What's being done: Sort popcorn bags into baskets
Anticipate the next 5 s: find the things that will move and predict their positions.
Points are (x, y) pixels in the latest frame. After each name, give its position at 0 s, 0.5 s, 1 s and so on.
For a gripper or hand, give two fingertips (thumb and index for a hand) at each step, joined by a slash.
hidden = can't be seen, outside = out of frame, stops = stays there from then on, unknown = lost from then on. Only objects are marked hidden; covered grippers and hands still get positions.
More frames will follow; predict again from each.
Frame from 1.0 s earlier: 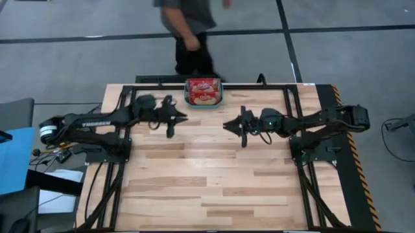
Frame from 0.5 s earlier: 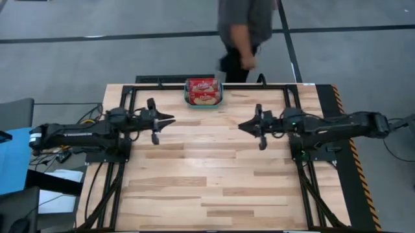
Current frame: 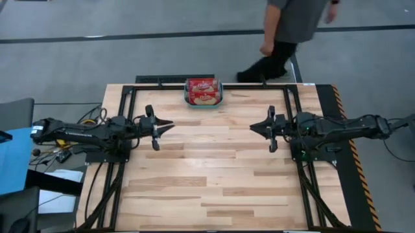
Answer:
hand of passerby on the left: (272, 53)/(268, 55) (319, 55)/(315, 58) (391, 67)/(388, 71) outside outside outside outside outside outside outside outside
hand of passerby on the right: (331, 19)/(327, 23) (365, 30)/(359, 35) outside outside outside outside outside outside outside outside outside
robot's left gripper: (174, 121)/(174, 124) (168, 122)/(168, 124) (167, 122)/(168, 125) (168, 125)/(169, 128) (163, 126)/(163, 128) (161, 128)/(162, 130) stops
robot's right gripper: (250, 129)/(250, 126) (256, 131)/(256, 128) (263, 131)/(263, 129) (261, 137)/(260, 134) (261, 138)/(261, 135) stops

